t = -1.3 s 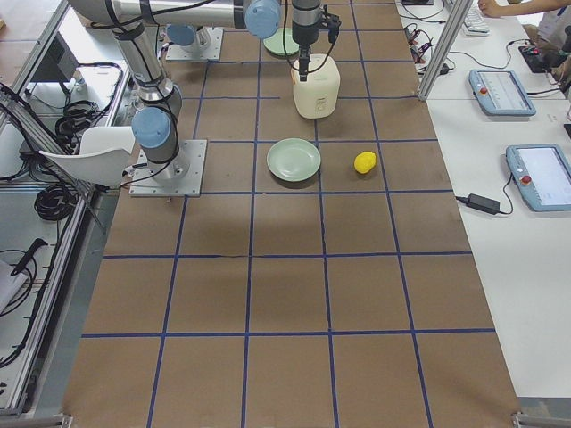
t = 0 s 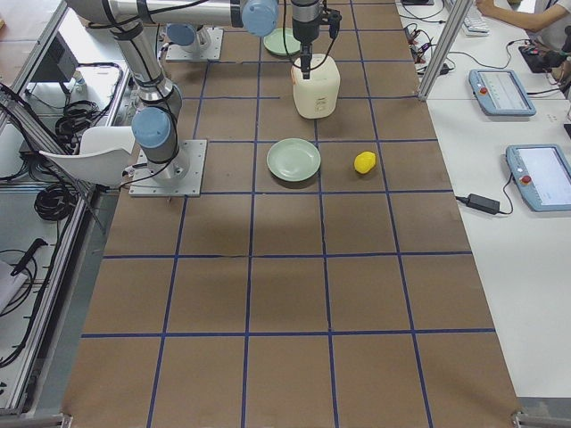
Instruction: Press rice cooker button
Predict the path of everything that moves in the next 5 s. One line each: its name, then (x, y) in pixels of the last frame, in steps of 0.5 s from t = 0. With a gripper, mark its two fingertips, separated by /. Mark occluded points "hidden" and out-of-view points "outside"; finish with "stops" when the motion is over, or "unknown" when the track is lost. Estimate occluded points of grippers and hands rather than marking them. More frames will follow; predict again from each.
black robot gripper: (306, 78)/(306, 77) (308, 76)/(307, 74) (310, 74)/(309, 72) (317, 68)/(316, 66) (324, 62)/(323, 60) (325, 64)/(325, 63) (326, 69)/(326, 67) (326, 74)/(326, 72) (325, 76)/(325, 74) (323, 77)/(323, 75) (321, 78)/(321, 77)

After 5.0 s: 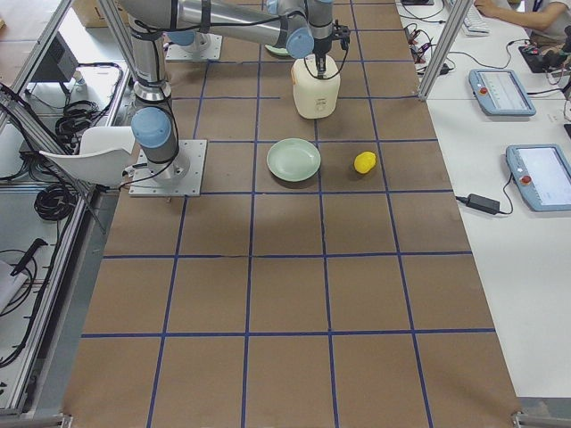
cream rice cooker: (316, 86) (316, 86) (316, 86) (316, 84) (316, 73) stops
black robot gripper: (321, 78)/(321, 77) (321, 77)/(321, 75) (316, 72)/(316, 70) (311, 66)/(311, 64) (324, 67)/(324, 65) (326, 73)/(326, 72) (324, 81)/(324, 80) stops

